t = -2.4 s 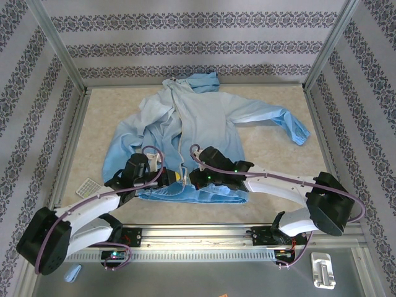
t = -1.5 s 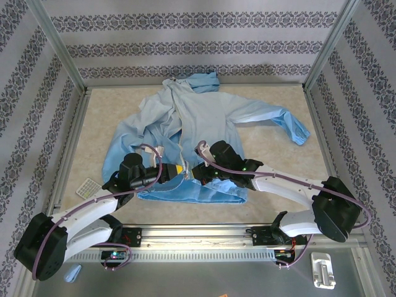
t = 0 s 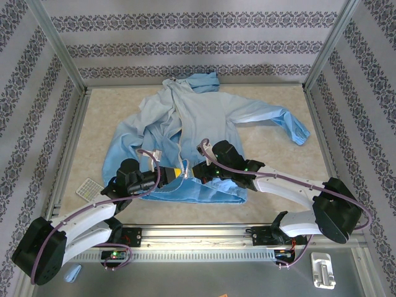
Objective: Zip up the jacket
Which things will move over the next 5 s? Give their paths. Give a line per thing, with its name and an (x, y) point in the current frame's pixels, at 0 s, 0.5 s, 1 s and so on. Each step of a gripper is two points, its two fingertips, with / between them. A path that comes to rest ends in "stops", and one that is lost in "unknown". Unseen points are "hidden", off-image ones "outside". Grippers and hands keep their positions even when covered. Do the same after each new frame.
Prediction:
robot's left gripper: (179, 171)/(180, 171) (179, 172)/(179, 172) (179, 174)/(179, 174) (180, 181)/(181, 181) (179, 188)/(179, 188) (180, 186)/(180, 186) (180, 186)/(180, 186) (181, 186)/(181, 186) (180, 186)/(181, 186) (179, 189)/(179, 189) (179, 190)/(179, 190)
robot's right gripper: (192, 170)/(192, 170) (191, 169)/(192, 169) (191, 168)/(191, 168) (190, 173)/(190, 173) (188, 178)/(193, 176) (193, 179)/(198, 175) (191, 193)/(194, 184) (187, 191)/(189, 182) (186, 189)/(187, 184) stops

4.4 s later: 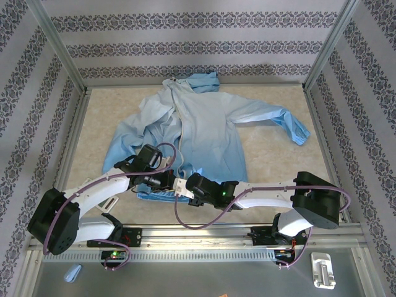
robot's left gripper: (180, 188)/(180, 188) (179, 190)/(179, 190) (180, 185)/(181, 185) (188, 181)/(188, 181) (186, 182)/(186, 182) (185, 183)/(185, 183) (183, 185)/(183, 185) (179, 191)/(179, 191) stops
robot's right gripper: (186, 190)/(187, 187) (186, 191)/(187, 186) (188, 187)/(191, 180) (193, 189)/(198, 181) (192, 188)/(195, 182) (190, 186)/(193, 179) (186, 183)/(186, 182) (186, 183)/(186, 183) (185, 192)/(186, 186) (185, 195)/(186, 189) (183, 193)/(184, 189)

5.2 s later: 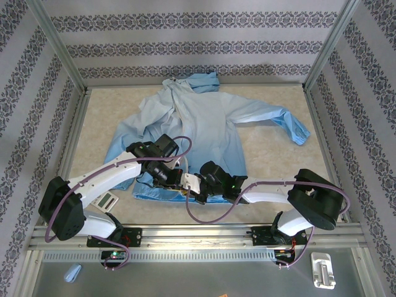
robot's left gripper: (180, 190)/(180, 190) (178, 192)/(178, 192) (172, 192)/(182, 192) (182, 194)/(182, 194) (179, 195)/(179, 195) (177, 197)/(177, 197) (170, 200)/(177, 198) (172, 196)/(177, 194) (172, 192)/(176, 190) (174, 192)/(174, 192) (172, 194)/(172, 194)

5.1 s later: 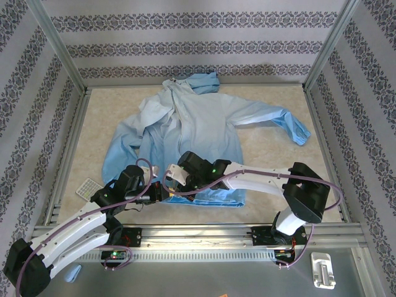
robot's right gripper: (178, 190)/(178, 190) (177, 185)/(177, 185) (176, 183)/(176, 183) (177, 179)/(177, 179) (181, 173)/(181, 173) (186, 159)/(186, 159) (188, 151)/(188, 151) (189, 140)/(189, 140) (190, 131)/(190, 131) (192, 124)/(192, 124) (192, 117)/(192, 117)

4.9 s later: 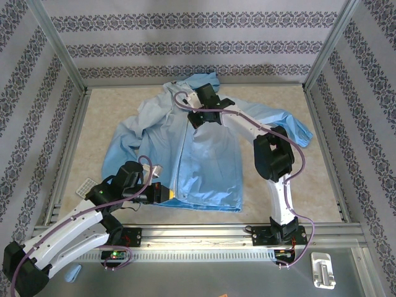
light blue jacket: (192, 142) (192, 141) (194, 142) (195, 142) (196, 142) (196, 143) (198, 142) (204, 141) (211, 137) (217, 133) (218, 135)
robot's left gripper: (172, 196)/(173, 196) (174, 193)/(174, 193) (176, 192)/(176, 192) (177, 197)/(177, 197) (176, 198)/(176, 198) (174, 196)/(174, 196) (182, 196)/(182, 196) (191, 198)/(191, 198) (181, 212)/(182, 212) (180, 194)/(189, 197) (194, 182)/(206, 186)
robot's right gripper: (192, 118)/(192, 118) (194, 112)/(194, 112) (203, 104)/(203, 104) (204, 100)/(204, 99) (201, 96)/(201, 96) (201, 94)/(201, 94) (205, 93)/(206, 93) (214, 85)/(214, 85) (228, 76)/(228, 76) (223, 85)/(223, 85) (221, 85)/(221, 85)

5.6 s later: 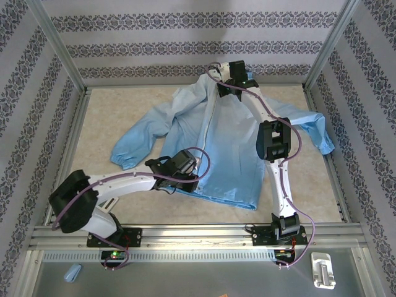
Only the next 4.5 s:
light blue jacket: (218, 137) (211, 144) (209, 145) (208, 146) (207, 146) (205, 146) (209, 140) (204, 145) (205, 147) (206, 149)
robot's left gripper: (194, 185)/(195, 185) (185, 191)/(186, 191) (185, 194)/(186, 194) (190, 189)/(191, 190) (185, 196)/(186, 197) (176, 195)/(177, 196) (162, 176)/(163, 176) (156, 180)/(157, 180) (174, 194)/(175, 194) (172, 198)/(174, 198)
robot's right gripper: (222, 85)/(222, 85) (221, 89)/(221, 89) (218, 86)/(218, 86) (214, 88)/(215, 88) (212, 91)/(212, 91) (216, 95)/(216, 95) (238, 76)/(238, 76) (233, 99)/(233, 99) (229, 91)/(229, 91) (230, 94)/(230, 94)

